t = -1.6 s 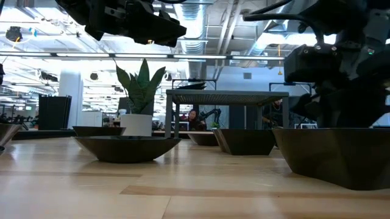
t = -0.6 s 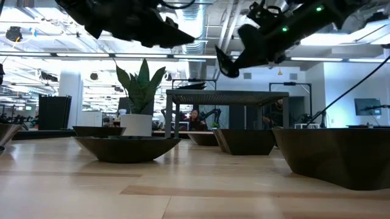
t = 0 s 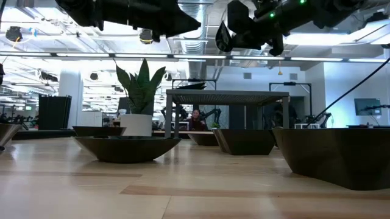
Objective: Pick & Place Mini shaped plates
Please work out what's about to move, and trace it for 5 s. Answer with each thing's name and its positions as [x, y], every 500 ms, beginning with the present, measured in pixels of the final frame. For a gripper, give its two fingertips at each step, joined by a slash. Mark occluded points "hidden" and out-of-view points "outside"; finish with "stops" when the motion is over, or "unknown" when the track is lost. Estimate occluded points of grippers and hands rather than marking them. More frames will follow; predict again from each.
black teardrop mini plate: [223, 38] [221, 36] [218, 34] [218, 33] [223, 36] [219, 36] [208, 36] [197, 35] [190, 49] [188, 72] [184, 77]
robot's left gripper: [198, 27]/[200, 25] [205, 30]/[208, 27] [207, 25]/[210, 22] [209, 29]/[212, 27] [210, 34]/[214, 33] [213, 37]/[217, 36] [215, 37]/[215, 37] [194, 34]/[195, 34] [190, 50]/[190, 50] [188, 72]/[188, 72] [184, 78]/[183, 78]
robot's right gripper: [229, 44]/[229, 45] [230, 45]/[230, 45] [222, 42]/[222, 42] [221, 38]/[221, 38] [229, 40]/[229, 40] [225, 40]/[225, 40] [220, 37]/[223, 38] [225, 29]/[230, 27] [231, 43]/[236, 42] [230, 48]/[235, 47] [230, 48]/[235, 47]

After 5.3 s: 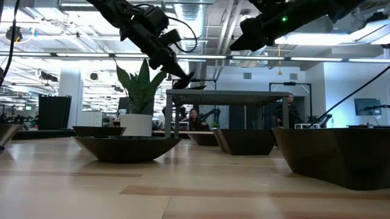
black teardrop mini plate: [183, 82] [143, 128] [126, 134] [123, 137] [122, 137] [122, 137] [122, 137] [122, 133] [157, 97] [185, 59] [186, 69]
robot's left gripper: [185, 77]/[185, 77] [187, 75]/[187, 75] [177, 86]/[176, 86] [125, 91]/[120, 92] [111, 119]/[105, 120] [110, 132]/[103, 134] [109, 139]/[101, 141] [126, 134]/[126, 135] [165, 95]/[165, 95] [192, 53]/[192, 53] [190, 78]/[190, 79]
robot's right gripper: [230, 48]/[235, 47] [228, 47]/[232, 46] [228, 51]/[231, 50] [229, 55]/[233, 54] stops

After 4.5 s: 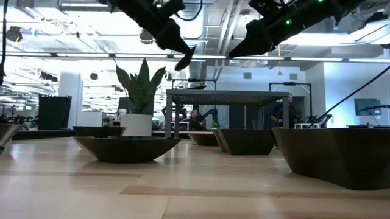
black teardrop mini plate: [185, 59] [186, 69] [186, 78] [186, 88] stops
robot's left gripper: [192, 53]/[192, 53] [190, 78]/[190, 79] [193, 82]/[194, 83] [197, 48]/[199, 49] [177, 57]/[177, 58] [174, 62]/[174, 63] [177, 57]/[177, 58] [185, 38]/[186, 38] [186, 34]/[187, 34] stops
robot's right gripper: [229, 55]/[232, 54] [229, 55]/[232, 54] [229, 55]/[233, 54] [230, 55]/[233, 54] [265, 53]/[264, 59] outside outside outside outside outside outside

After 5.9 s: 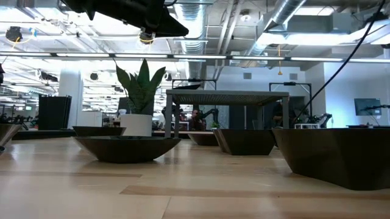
black teardrop mini plate: hidden hidden hidden hidden hidden hidden hidden [350, 88] [292, 84] [249, 82] [247, 83]
robot's left gripper: [186, 33]/[188, 32] [187, 32]/[189, 31] [196, 18]/[193, 15] [212, 42]/[206, 39] [211, 22]/[205, 18] [211, 22]/[205, 18] [211, 21]/[205, 16] [207, 10]/[199, 6] [206, 29]/[194, 23] [227, 50]/[222, 47] [232, 41]/[227, 37]
robot's right gripper: outside outside outside outside outside outside outside outside [300, 95]/[300, 95] [262, 86]/[262, 86] [262, 91]/[262, 92]

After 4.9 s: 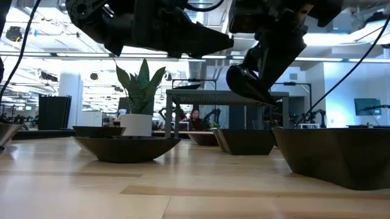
black teardrop mini plate: [249, 85] [237, 74] [248, 72] [252, 70] [249, 72] [251, 74] [253, 75] [253, 75] [252, 73] [250, 73] [248, 73]
robot's left gripper: [231, 42]/[226, 39] [235, 51]/[231, 49] [240, 49]/[237, 51] [245, 48]/[243, 51] [242, 55]/[239, 58] [239, 60]/[236, 63] [239, 60]/[236, 63] [241, 57]/[238, 60] [240, 58]/[237, 61] [238, 63]/[236, 64] [237, 62]/[236, 62]
robot's right gripper: [264, 91]/[264, 91] [242, 75]/[242, 75] [260, 73]/[260, 73] [255, 70]/[255, 70] [253, 71]/[253, 71] [257, 71]/[257, 71] [260, 69]/[260, 69] [260, 68]/[260, 68] [259, 63]/[259, 63] stops

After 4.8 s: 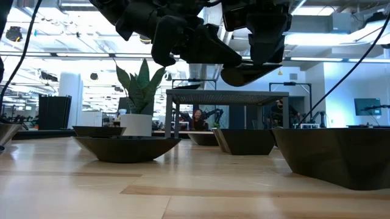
black teardrop mini plate: [248, 73] [246, 72] [243, 72] [212, 51] [199, 58] [191, 71] [189, 80] [189, 85] [189, 86] [187, 87] [185, 86]
robot's left gripper: [238, 61]/[237, 62] [234, 66]/[234, 66] [232, 71]/[231, 71] [209, 58]/[209, 59] [181, 54]/[181, 54] [184, 70]/[184, 70] [182, 77]/[182, 77] [180, 80]/[180, 80] [178, 85]/[178, 85] [183, 80]/[182, 81] [185, 71]/[185, 73]
robot's right gripper: [258, 65]/[258, 66] [258, 65]/[257, 66] [271, 57]/[270, 68] [319, 35]/[310, 43] outside/[285, 1] [288, 9]/[282, 19] stops

